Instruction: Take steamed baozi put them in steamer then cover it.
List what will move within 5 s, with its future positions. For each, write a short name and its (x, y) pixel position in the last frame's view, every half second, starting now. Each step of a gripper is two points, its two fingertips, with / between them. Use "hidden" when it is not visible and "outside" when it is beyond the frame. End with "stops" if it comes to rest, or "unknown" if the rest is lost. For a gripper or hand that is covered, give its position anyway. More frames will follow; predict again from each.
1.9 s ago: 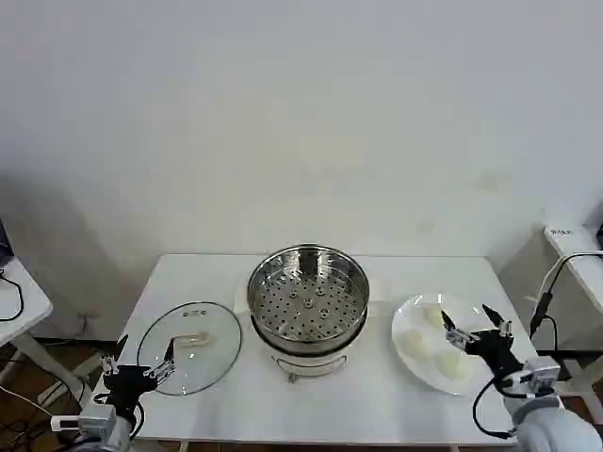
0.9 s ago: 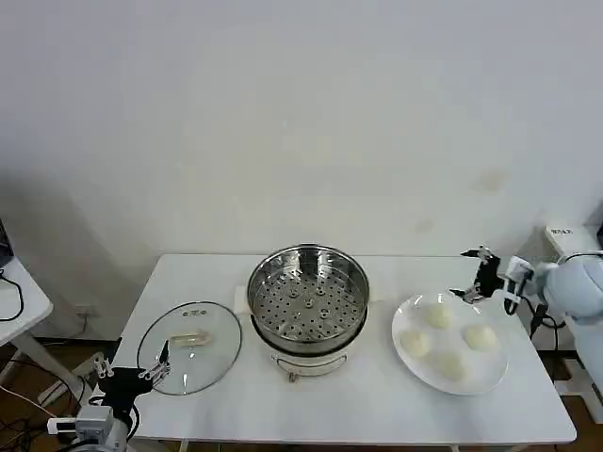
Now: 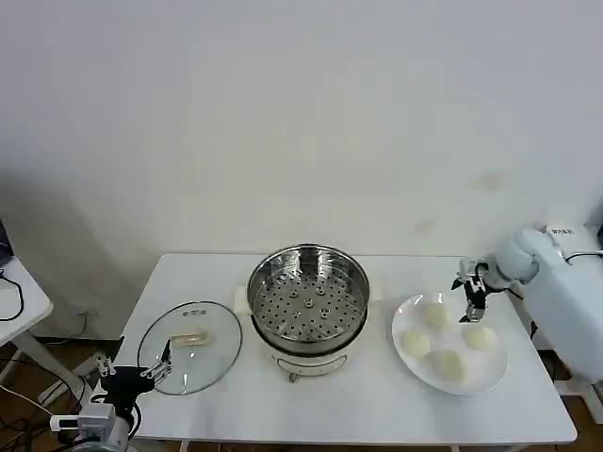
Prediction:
white baozi: (438, 315) (438, 315) (438, 315) (438, 315) (436, 314) (434, 290) (402, 240) (349, 228) (318, 255) (307, 267) (305, 276)
robot's left gripper: (128, 331)/(168, 334) (128, 334)/(169, 336) (127, 335)/(168, 338) (123, 338)/(164, 340) (125, 338)/(166, 341) (126, 335)/(167, 338) (123, 339)/(164, 342) (124, 345)/(165, 348) (122, 350)/(162, 353) (124, 356)/(163, 358) (125, 357)/(164, 359)
robot's right gripper: (451, 324)/(446, 297) (443, 328)/(438, 302) (440, 331)/(435, 305) (436, 328)/(433, 306) (439, 326)/(437, 306) (428, 288)/(425, 267) (383, 243)/(374, 221) (343, 251)/(322, 235) (322, 268)/(298, 262) (319, 277)/(295, 274) (318, 284)/(295, 281)

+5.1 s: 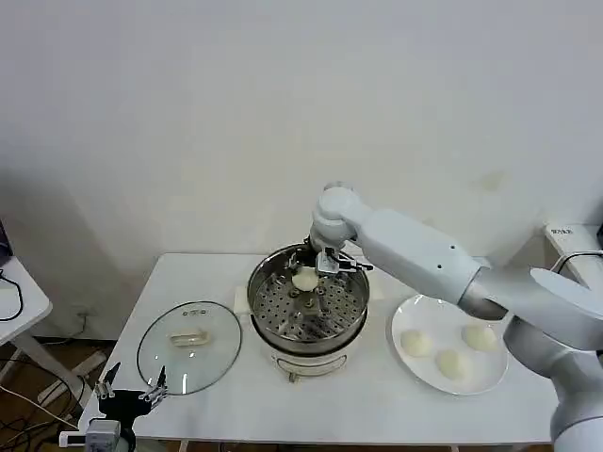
robot's left gripper: (125, 357)/(164, 359) (128, 360)/(167, 363) (126, 360)/(165, 363) (127, 360)/(166, 363) (128, 356)/(167, 359) (130, 343)/(170, 347) (129, 336)/(170, 340) (131, 340)/(172, 344) (131, 343)/(172, 347) stops
robot's right gripper: (318, 284)/(295, 281) (316, 281)/(294, 277) (319, 282)/(291, 275) (319, 275)/(291, 268) (329, 265)/(300, 252) (397, 257)/(376, 229) (431, 300)/(421, 268) (435, 341)/(430, 310) (427, 358)/(422, 329) (419, 358)/(414, 330) (415, 359)/(410, 331)

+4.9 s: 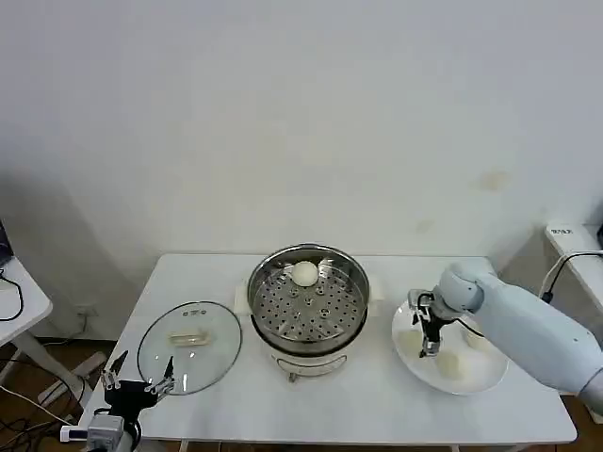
white baozi: (415, 343) (412, 342) (414, 334) (408, 294) (374, 259) (328, 272) (282, 284) (280, 291) (278, 297) (277, 302) (277, 302)
robot's left gripper: (133, 346)/(172, 350) (134, 347)/(173, 351) (135, 347)/(174, 352) (129, 341)/(170, 344) (125, 336)/(167, 339) (123, 333)/(165, 335) (124, 334)/(167, 335) (124, 333)/(166, 335) (125, 333)/(167, 335) (123, 334)/(165, 336) (129, 333)/(170, 335)
robot's right gripper: (415, 358)/(410, 330) (413, 357)/(410, 336) (415, 349)/(412, 327) (406, 291)/(405, 268) (345, 259)/(343, 236) (294, 284)/(292, 261) (279, 304)/(276, 282) (277, 312)/(274, 290) (276, 320)/(272, 292) (280, 308)/(277, 279) (344, 293)/(339, 263)

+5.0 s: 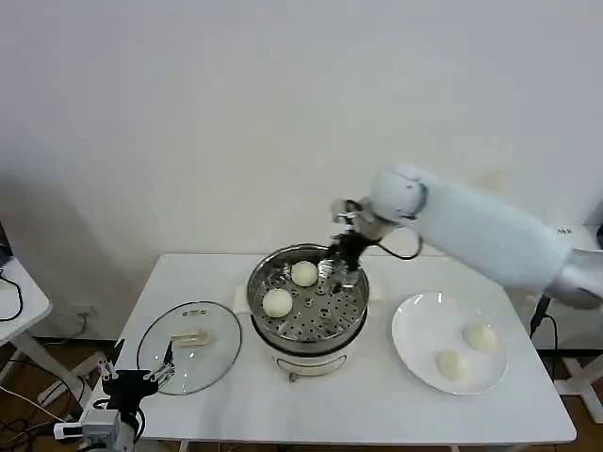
white baozi: (452, 364) (452, 364) (452, 364) (452, 364) (452, 364) (452, 364) (452, 364) (452, 361) (450, 345) (417, 291) (357, 265)
robot's right gripper: (344, 293)/(339, 263) (419, 316)/(413, 285) (447, 358)/(438, 327) (456, 371)/(446, 341) (460, 376)/(447, 347) (459, 380)/(447, 352) (457, 382)/(444, 354) (457, 378)/(447, 357) (457, 367)/(448, 345) (415, 292)/(404, 271) (356, 274)/(336, 256)

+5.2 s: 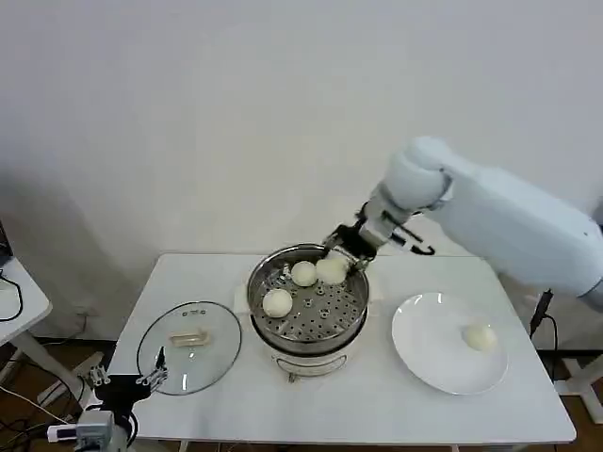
white baozi: (332, 269) (316, 293) (306, 312) (304, 325) (301, 327) stops
robot's left gripper: (120, 339)/(162, 340) (113, 336)/(156, 336) (113, 336)/(156, 336) (115, 338)/(158, 338) (117, 339)/(159, 339) (116, 337)/(159, 337) (119, 333)/(161, 334) (130, 327)/(172, 329) stops
robot's right gripper: (335, 290)/(311, 276) (320, 316)/(295, 310) (321, 320)/(296, 316) (317, 335)/(292, 331) (320, 338)/(287, 334) (326, 318)/(293, 313) (359, 282)/(329, 266) (426, 287)/(409, 256) (460, 329)/(451, 299) (471, 341)/(463, 312) (481, 348)/(472, 320)

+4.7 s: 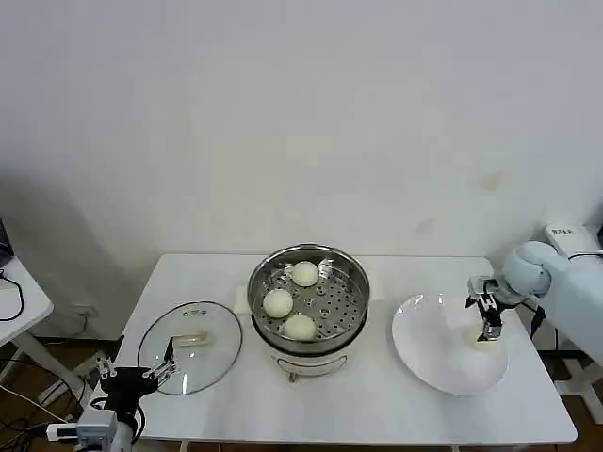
white baozi: (480, 337) (480, 337) (480, 337) (480, 337) (479, 337) (479, 321) (428, 277) (366, 240) (313, 257) (318, 280) (329, 293)
robot's left gripper: (128, 329)/(171, 331) (129, 330)/(171, 332) (131, 332)/(173, 334) (132, 334)/(173, 335) (131, 334)/(172, 336) (134, 331)/(175, 333) (132, 329)/(173, 332) (134, 324)/(175, 326) (131, 314)/(174, 317) stops
robot's right gripper: (474, 342)/(465, 313) (482, 351)/(472, 322) (483, 353)/(473, 325) (486, 354)/(477, 327) (479, 351)/(473, 333) (480, 335)/(474, 317) (424, 281)/(421, 258) (347, 246)/(344, 221) (301, 273)/(297, 249) (318, 298)/(315, 276) (333, 310)/(328, 288)

